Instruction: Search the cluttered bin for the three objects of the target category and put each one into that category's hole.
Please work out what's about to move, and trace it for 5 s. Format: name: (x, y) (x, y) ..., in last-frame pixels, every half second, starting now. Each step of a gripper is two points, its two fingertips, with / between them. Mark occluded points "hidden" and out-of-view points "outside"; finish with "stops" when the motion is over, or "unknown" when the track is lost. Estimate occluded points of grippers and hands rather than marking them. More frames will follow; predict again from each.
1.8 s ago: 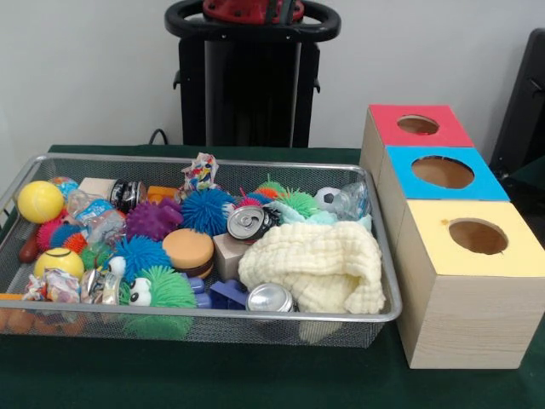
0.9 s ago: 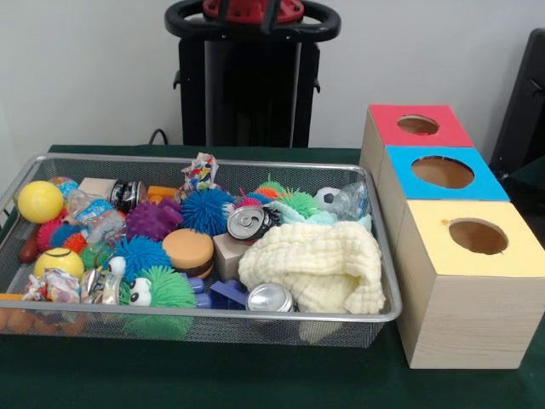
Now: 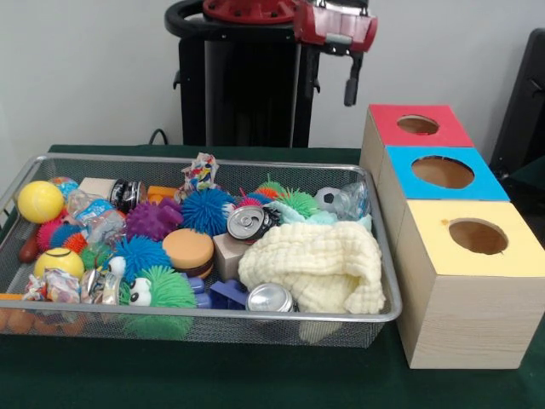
pale yellow cloth: (313, 269) (313, 269) (313, 269) (313, 269) (313, 269) (313, 269) (313, 269) (313, 269) (321, 269) (328, 270) (329, 268)
gripper: (317, 73)/(288, 67) (343, 128)/(313, 125) (283, 171)/(253, 165) (258, 180)/(229, 173) (256, 191)/(225, 183) (254, 202)/(222, 193) (257, 208)/(224, 199) (268, 232)/(236, 225) (290, 253)/(258, 248) (316, 265)/(285, 262) (325, 266)/(294, 264)

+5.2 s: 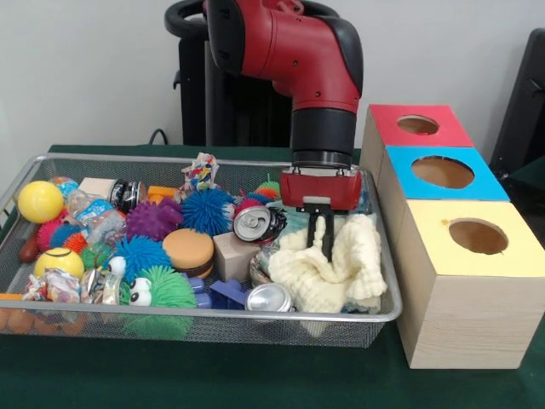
pale yellow cloth: (328, 267) (326, 264) (306, 231) (259, 212) (247, 206) (244, 202) (206, 142) (169, 71) (182, 79) (205, 109) (232, 136)
light blue cloth: (324, 237) (320, 233) (295, 208) (255, 185) (245, 177) (241, 172) (206, 122) (174, 55) (185, 63) (205, 88) (227, 111)
crushed black can: (259, 224) (257, 222) (229, 219) (175, 237) (162, 239) stops
gripper: (315, 258)/(315, 258) (309, 254)/(309, 254) (286, 220)/(286, 220) (237, 184)/(237, 184) (230, 174)/(230, 174) (227, 169)/(227, 169) (191, 118)/(191, 118) (146, 40)/(146, 40) (148, 30)/(148, 30) (178, 80)/(178, 80) (222, 110)/(222, 110)

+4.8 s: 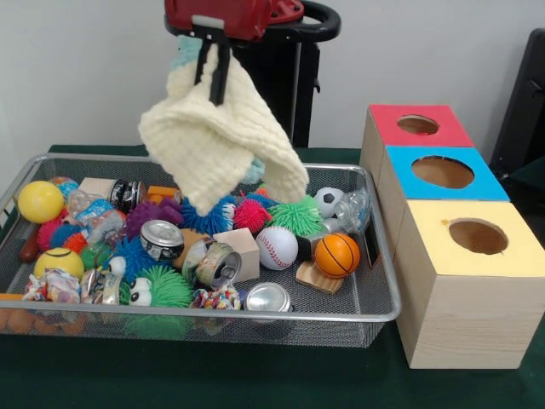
pale yellow cloth: (221, 132) (248, 142) (258, 147) (257, 148) (249, 146) (222, 136) (196, 115) (192, 87) (195, 76) (189, 74) (173, 66)
light blue cloth: (218, 108) (240, 116) (248, 121) (248, 122) (240, 120) (218, 110) (196, 93) (196, 71) (200, 62) (194, 62) (178, 52)
gripper: (207, 104)/(207, 104) (236, 113)/(236, 113) (243, 114)/(243, 114) (241, 116)/(241, 116) (234, 114)/(234, 114) (205, 108)/(205, 108) (169, 87)/(169, 87) (169, 59)/(169, 59) (169, 51)/(169, 51) (163, 47)/(163, 47) (148, 32)/(148, 32)

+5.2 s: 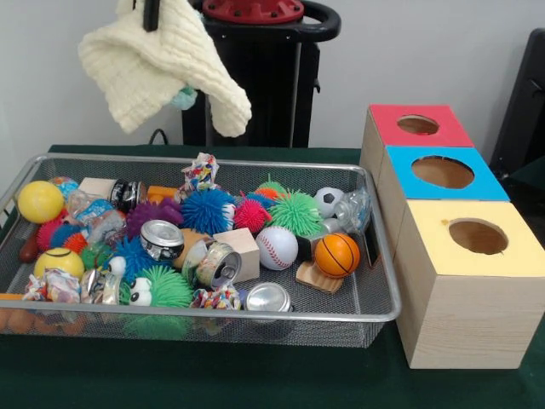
pale yellow cloth: (163, 61) (267, 111) (312, 132) (305, 147) (263, 190) (260, 194) stops
light blue cloth: (167, 46) (248, 94) (287, 117) (274, 132) (248, 173) (245, 177) stops
gripper: (139, 27)/(139, 27) (269, 77)/(269, 77) (312, 105)/(312, 105) (276, 120)/(276, 120) (268, 131)/(240, 124) (245, 132)/(216, 124) (209, 118)/(179, 110) (149, 89)/(119, 80) (148, 96)/(116, 87) (174, 135)/(141, 130) (179, 158)/(149, 153)

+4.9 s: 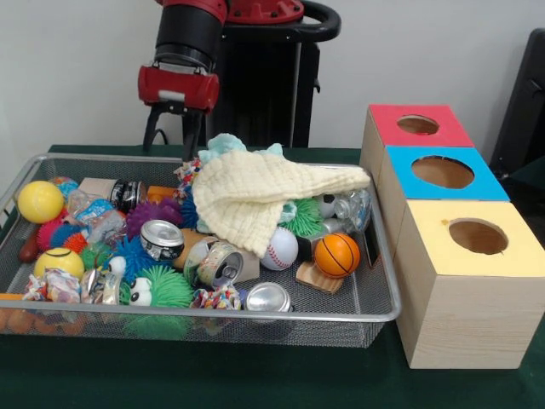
gripper: (178, 153)/(148, 148) (183, 164)/(154, 159) (186, 167)/(157, 163) (189, 171)/(161, 167) (200, 179)/(173, 175) (169, 175)/(141, 170) (139, 171)/(110, 163) (138, 170)/(107, 163) (130, 166)/(98, 159) (96, 171)/(65, 162) (69, 173)/(39, 165)

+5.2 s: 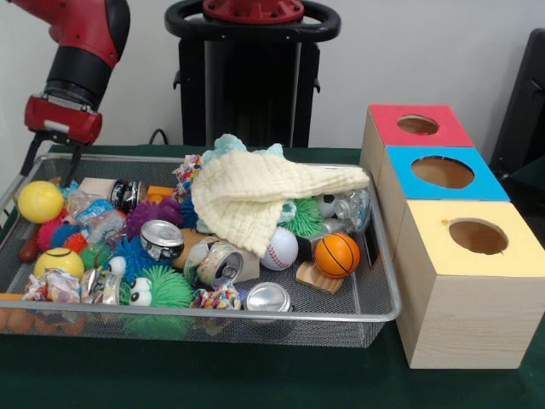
plain yellow ball: (40, 202) (39, 211) (35, 217) (32, 223) (30, 225) (29, 225) (30, 226) (33, 226) (36, 214) (39, 204) (40, 204)
crushed clear bottle with blue label: (96, 217) (95, 220) (93, 225) (89, 230) (86, 233) (85, 234) (88, 236) (90, 238) (90, 235) stops
gripper: (58, 180)/(29, 172) (58, 201)/(29, 194) (50, 211)/(19, 204) (43, 223)/(11, 216) (35, 227)/(17, 222) (34, 228)/(16, 224) (40, 231)/(9, 224) (41, 233)/(9, 226) (49, 227)/(19, 216) (35, 170)/(7, 154) (33, 153)/(5, 137)

